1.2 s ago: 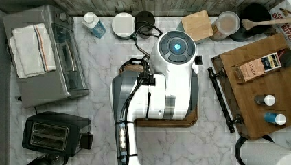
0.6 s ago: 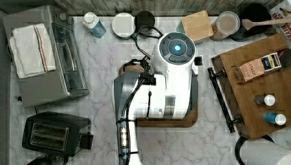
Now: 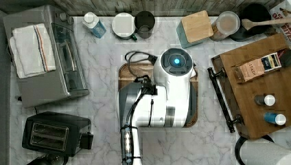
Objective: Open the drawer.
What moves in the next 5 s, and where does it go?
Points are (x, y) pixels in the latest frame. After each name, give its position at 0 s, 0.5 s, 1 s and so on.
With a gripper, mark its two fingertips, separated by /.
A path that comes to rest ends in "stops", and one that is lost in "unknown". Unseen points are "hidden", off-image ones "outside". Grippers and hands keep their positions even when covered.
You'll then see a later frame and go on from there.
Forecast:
wooden drawer with black handle: (254, 88) (254, 88) (254, 88) (254, 88) (254, 88) (254, 88) (254, 88) (254, 88) (254, 88) (252, 89) (245, 92)
gripper: (171, 94)/(150, 88) (179, 102)/(157, 103) (197, 103)/(176, 107) (218, 99)/(197, 106) (226, 103)/(208, 111) (227, 104)/(209, 112) (233, 98)/(215, 107) (230, 99)/(213, 109) (230, 99)/(212, 107) (227, 102)/(210, 109) (226, 103)/(208, 109)

